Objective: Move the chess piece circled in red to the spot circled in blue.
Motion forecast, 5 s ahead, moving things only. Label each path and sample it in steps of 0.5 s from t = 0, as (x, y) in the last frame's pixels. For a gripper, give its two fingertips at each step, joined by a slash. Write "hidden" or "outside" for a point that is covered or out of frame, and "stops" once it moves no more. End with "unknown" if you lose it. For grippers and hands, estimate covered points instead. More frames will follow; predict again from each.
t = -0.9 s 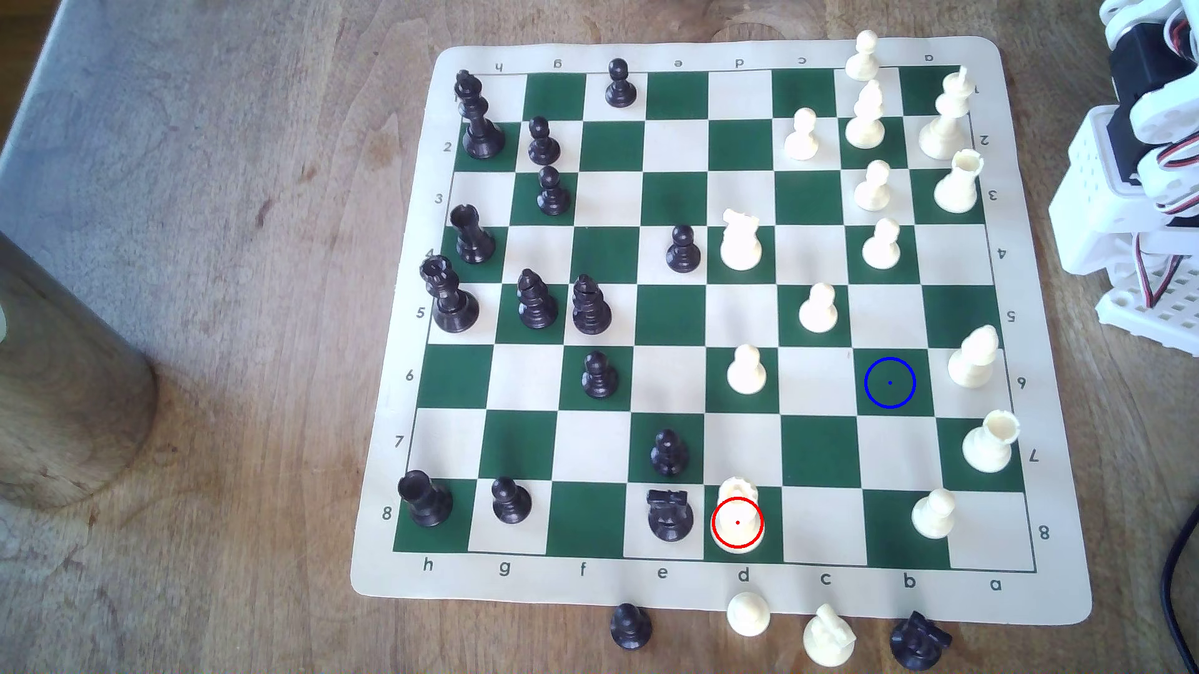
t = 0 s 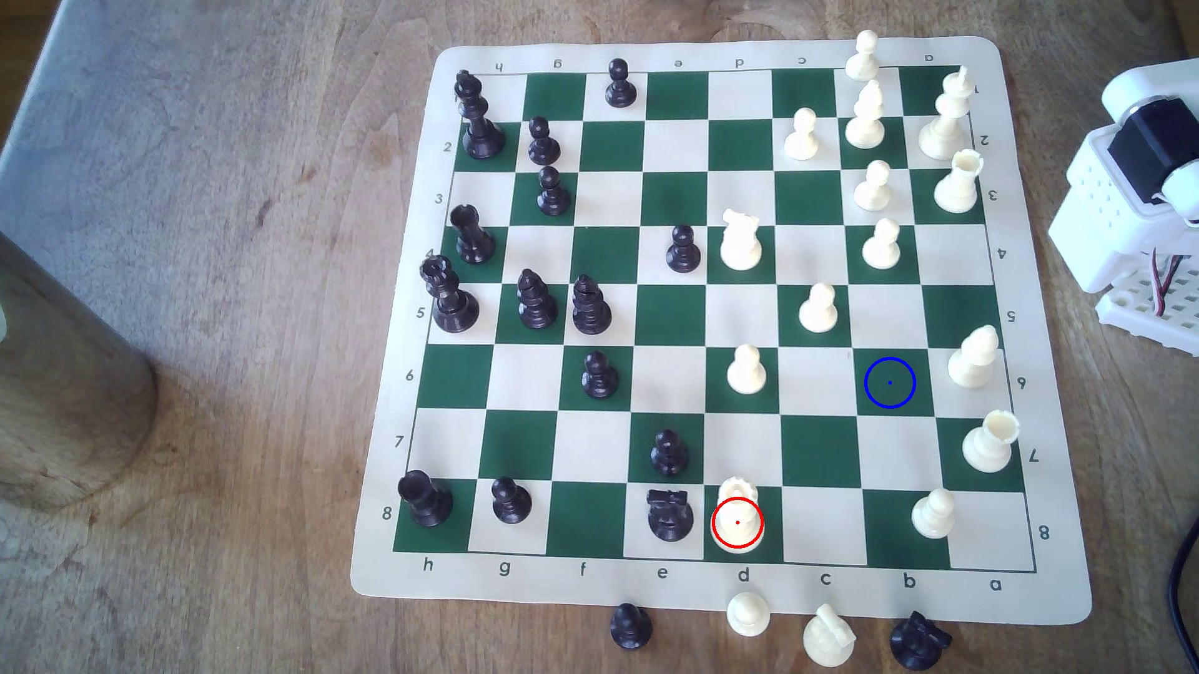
white chess piece: (738, 515) (738, 515) (738, 515) (738, 515) (738, 515) (738, 515) (738, 515) (738, 515) (738, 515) (788, 381) (849, 287)
gripper: outside (881, 61)/(890, 78) (831, 331)/(861, 375) (747, 404)/(758, 455) (750, 468)/(761, 520) (735, 465)/(742, 522) (727, 488)/(735, 541) (731, 490)/(737, 532) (732, 487)/(735, 504) (706, 276)/(705, 291) (860, 253)/(861, 267)

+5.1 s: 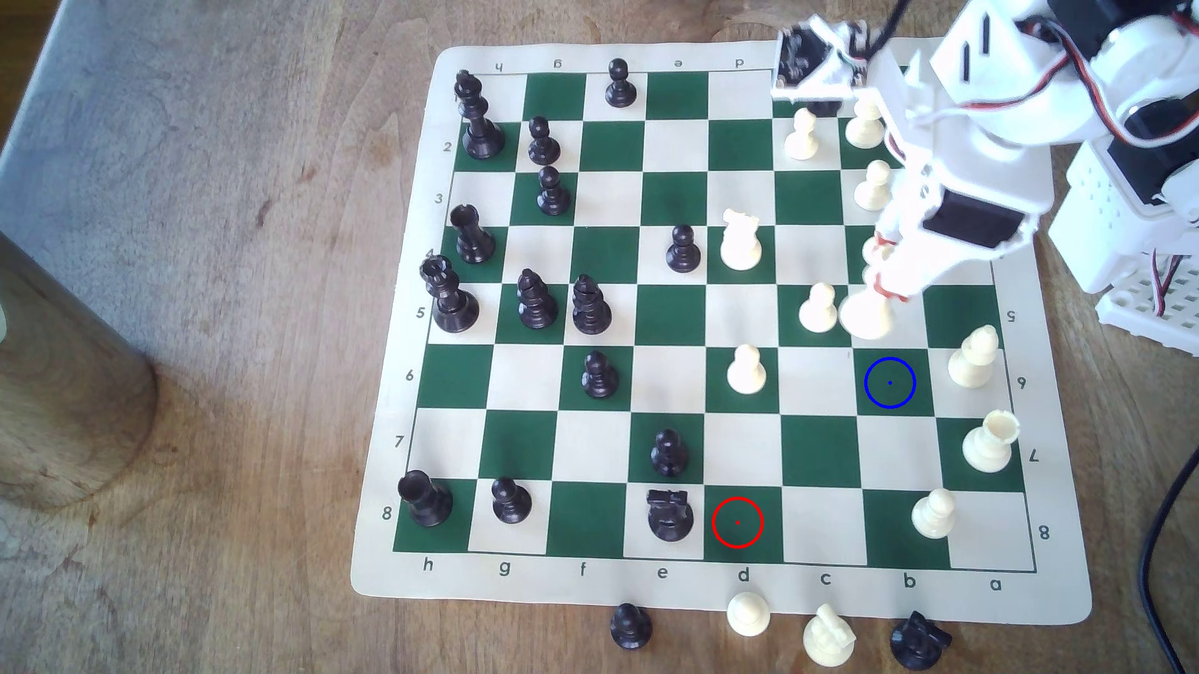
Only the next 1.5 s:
white chess piece: (869, 301) (892, 349) (893, 370) (894, 371)
gripper: (874, 266)/(876, 280) (893, 325)/(897, 340) (889, 335)/(893, 350) (892, 338)/(902, 377)

